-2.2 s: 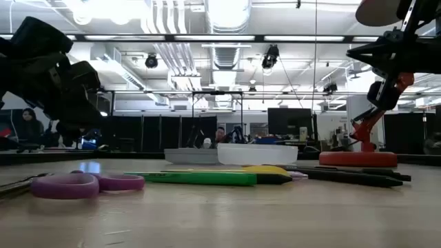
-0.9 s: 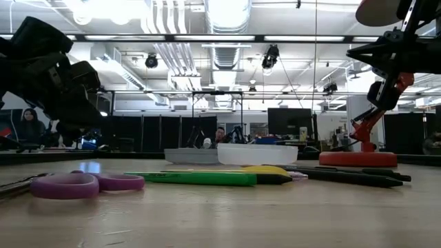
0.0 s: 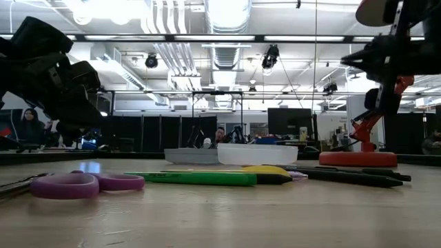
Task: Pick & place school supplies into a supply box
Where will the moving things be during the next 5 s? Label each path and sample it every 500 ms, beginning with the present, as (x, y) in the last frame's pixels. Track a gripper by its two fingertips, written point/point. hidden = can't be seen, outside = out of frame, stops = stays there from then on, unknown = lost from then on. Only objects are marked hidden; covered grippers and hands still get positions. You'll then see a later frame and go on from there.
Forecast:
black click pen: (346, 173) (346, 173) (346, 173) (346, 173) (346, 173) (346, 173) (346, 173) (343, 173) (336, 174) (336, 174) (343, 174)
clear pen with black grip: (329, 176) (329, 176) (329, 176) (329, 176) (329, 176) (329, 176) (329, 176) (326, 177) (318, 178) stops
robot's left gripper: (108, 128)/(108, 128) (109, 128)/(109, 128) (108, 119)/(108, 119) (109, 114)/(109, 114) (114, 111)/(114, 111) (114, 111)/(114, 111) (112, 113)/(112, 113) (111, 116)/(111, 116) stops
robot's right gripper: (340, 63)/(340, 63) (383, 148)/(383, 148) (367, 147)/(367, 147) (385, 150)/(385, 150) (386, 161)/(387, 162) (365, 156)/(375, 162) (349, 152)/(361, 156) (346, 168)/(355, 166) (330, 165)/(340, 164) (317, 171)/(326, 171) (319, 171)/(327, 171)

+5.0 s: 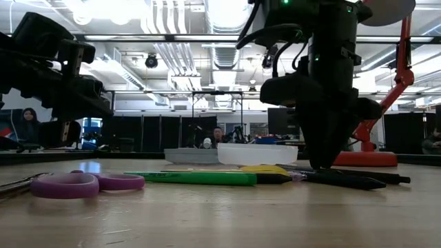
black click pen: (343, 174) (345, 174) (345, 174) (346, 174) (343, 172) (306, 125) (276, 107) (263, 128) (260, 142) (262, 148) hidden
robot's left gripper: (110, 118)/(110, 118) (110, 118)/(110, 118) (109, 120)/(109, 120) (108, 122)/(108, 122) (108, 122)/(108, 122) (108, 122)/(108, 122) (109, 121)/(109, 121) (110, 119)/(110, 119) (113, 119)/(113, 119) (123, 99)/(123, 99) (123, 99)/(123, 99)
robot's right gripper: (319, 171)/(327, 171) (332, 160)/(341, 160) (332, 169)/(342, 169) (340, 179)/(349, 178) (337, 178)/(338, 178) (289, 115)/(289, 116) (273, 112)/(273, 112) (253, 138)/(260, 142) (254, 139)/(263, 143) (251, 152)/(253, 152) (261, 163)/(261, 163)

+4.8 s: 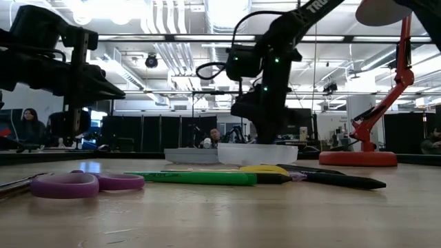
translucent plastic supply box: (232, 154) (226, 152) (218, 154) (215, 154) (207, 154) (207, 154) (203, 153) stops
robot's left gripper: (123, 99)/(123, 99) (123, 99)/(123, 99) (123, 99)/(123, 99) (123, 100)/(123, 100) (124, 100)/(124, 100) (124, 100)/(124, 100) (124, 100)/(124, 100) (124, 100)/(124, 100) (105, 102)/(105, 102) (89, 113)/(79, 105) (134, 127)/(118, 124)
robot's right gripper: (263, 152)/(263, 152) (250, 163)/(250, 163) (230, 148)/(230, 148) (242, 162)/(242, 162) (224, 158)/(224, 158) (221, 152)/(221, 152) (219, 160)/(219, 160) (207, 149)/(208, 149) (227, 129)/(227, 129) (243, 114)/(244, 113) (288, 96)/(289, 100)

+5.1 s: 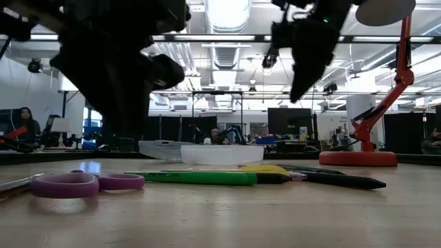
purple-handled scissors: (65, 185) (65, 185) (65, 185) (63, 185) (86, 154) (111, 122) (156, 101) (210, 105) (223, 121) (220, 142) (217, 150)
robot's left gripper: (133, 132)/(117, 130) (93, 161)/(69, 163) (126, 162)/(90, 171) (108, 184)/(70, 194) (92, 194)/(80, 197) (120, 143)/(113, 144) (198, 92)/(200, 90) (219, 98)/(221, 96) (241, 118)/(243, 117) (232, 143)/(234, 143) (231, 150)/(233, 150)
robot's right gripper: (294, 101)/(294, 105) (304, 116)/(306, 119) (296, 111)/(299, 115) (296, 112)/(299, 116) (296, 112)/(300, 116) (300, 81)/(305, 88) (304, 71)/(312, 78) (300, 75)/(313, 81) (300, 82)/(313, 88) (300, 82)/(313, 88) (304, 84)/(317, 89)

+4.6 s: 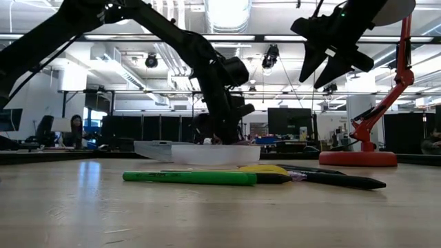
purple-handled scissors: (219, 147) (216, 151) (212, 154) hidden hidden hidden hidden hidden hidden hidden hidden
dark grey pen: (310, 170) (310, 170) (310, 170) (310, 170) (310, 170) (311, 170) (312, 171) (312, 171) (301, 163) (246, 132) (213, 133)
robot's left gripper: (232, 145)/(234, 145) (232, 151)/(235, 150) (230, 140)/(235, 140) (224, 73)/(229, 68) (187, 48)/(190, 37) (160, 42)/(160, 30) (149, 28)/(148, 14) stops
robot's right gripper: (301, 83)/(314, 88) (304, 84)/(317, 89) (304, 84)/(317, 89) (301, 105)/(313, 111) (283, 139)/(294, 143) (289, 167)/(308, 168) (295, 172)/(306, 172) (295, 171)/(309, 172) (301, 179)/(302, 179) (240, 125)/(241, 126) (217, 132)/(219, 134)

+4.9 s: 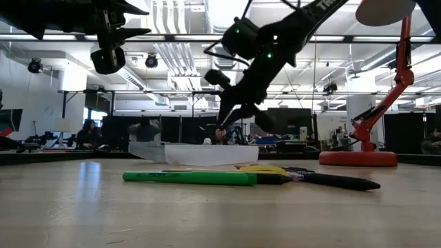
brown and black pen: hidden hidden hidden hidden (0, 181) (1, 180) (73, 142) (174, 95) (198, 113) (209, 139) hidden
robot's left gripper: (150, 30)/(149, 17) (150, 33)/(149, 21) (122, 73)/(122, 63) (24, 111)/(5, 104) (20, 164)/outside (11, 205)/outside outside (176, 89)/(177, 87) (199, 119)/(200, 118) (202, 147)/(205, 146) (198, 118)/(204, 112)
robot's right gripper: (217, 129)/(219, 130) (212, 123)/(223, 132) (220, 95)/(233, 103) (259, 96)/(262, 100) (287, 112)/(286, 112) (313, 132)/(309, 128) (314, 131)/(317, 128) (312, 99)/(325, 101) (310, 104)/(324, 107) (306, 104)/(322, 107) (309, 107)/(322, 109)

